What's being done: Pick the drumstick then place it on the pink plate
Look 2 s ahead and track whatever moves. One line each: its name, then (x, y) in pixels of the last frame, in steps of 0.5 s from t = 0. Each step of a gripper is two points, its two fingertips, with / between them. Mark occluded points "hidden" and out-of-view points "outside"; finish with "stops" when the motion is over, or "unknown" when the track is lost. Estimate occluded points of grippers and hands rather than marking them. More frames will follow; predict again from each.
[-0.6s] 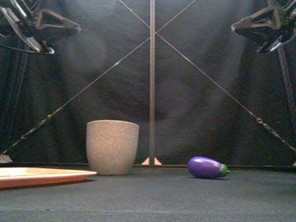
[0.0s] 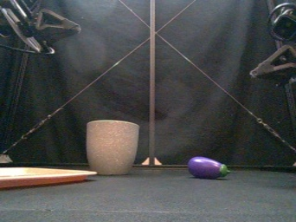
left gripper: (80, 28)/(80, 30) (80, 28)/(80, 30) (81, 29)/(80, 32) (81, 32)/(80, 34) (81, 34)/(80, 37)
right gripper: (251, 73)/(252, 76) (271, 76)/(271, 82) (283, 85)/(284, 94) (285, 101)/(288, 115) (287, 117)/(291, 135)

